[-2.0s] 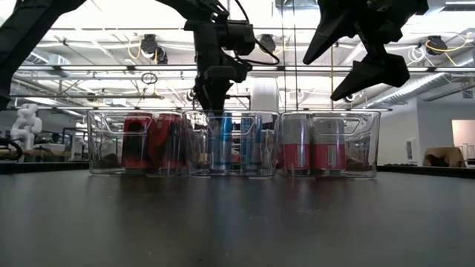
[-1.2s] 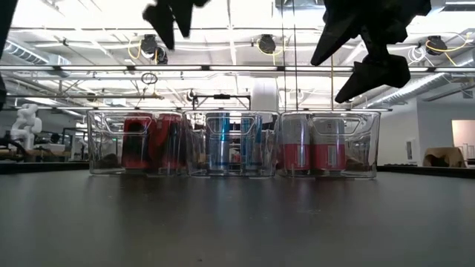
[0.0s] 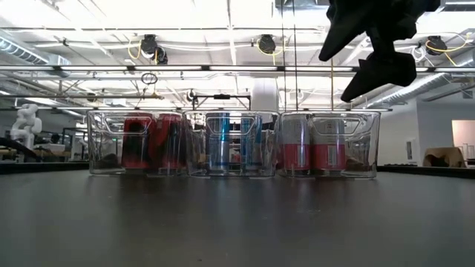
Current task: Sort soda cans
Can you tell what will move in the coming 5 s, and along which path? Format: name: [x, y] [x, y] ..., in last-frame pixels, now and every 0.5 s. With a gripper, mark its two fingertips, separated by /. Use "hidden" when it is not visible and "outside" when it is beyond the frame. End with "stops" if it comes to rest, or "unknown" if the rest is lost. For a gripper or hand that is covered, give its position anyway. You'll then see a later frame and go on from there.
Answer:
slim blue and silver can: hidden hidden hidden hidden hidden hidden hidden hidden [22, 48] [127, 57] [236, 79]
right gripper: [321, 59]/[342, 100] [316, 59]/[345, 101] [312, 59]/[345, 101] [312, 59]/[345, 101] [312, 59]/[344, 101] [312, 59]/[344, 101] [312, 59]/[344, 101] [314, 60]/[343, 100] [317, 60]/[340, 99] [315, 61]/[337, 98] [311, 62]/[335, 97]

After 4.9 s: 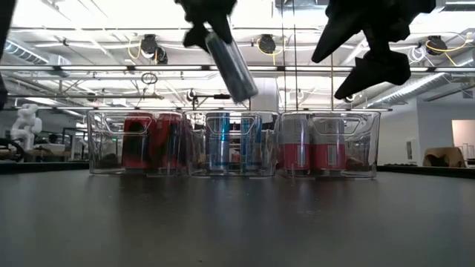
slim blue and silver can: [232, 67] [243, 119] [243, 143] stops
left gripper: [211, 54]/[229, 43] [231, 100]/[242, 101] [236, 124]/[243, 128] [240, 117]/[246, 122] [247, 99]/[253, 98] [231, 62]/[237, 53] [210, 51]/[211, 35] [190, 61]/[182, 39] [170, 71]/[153, 42] [151, 93]/[140, 68] [138, 73]/[122, 46]
right gripper: [313, 62]/[335, 97] [305, 61]/[335, 97] [304, 61]/[336, 98] [304, 61]/[336, 98] [306, 61]/[337, 99] [320, 63]/[342, 101] [336, 74]/[349, 96] [349, 92]/[355, 86] [363, 110]/[361, 76] [365, 115]/[365, 78] [368, 116]/[366, 80]

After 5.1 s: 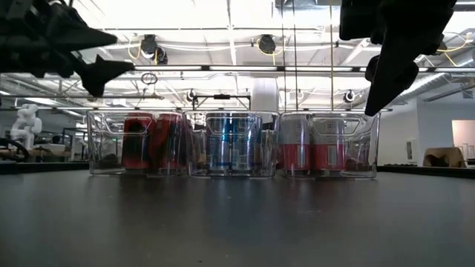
left gripper: [135, 67]/[117, 39] [129, 66]/[110, 43] [124, 65]/[102, 47] stops
right gripper: [368, 116]/[367, 80] [366, 115]/[366, 79] [365, 114]/[365, 78] [368, 95]/[359, 77] [385, 54]/[354, 78] [392, 43]/[358, 76] [396, 40]/[365, 73] [398, 40]/[369, 72] [392, 47]/[366, 74] stops

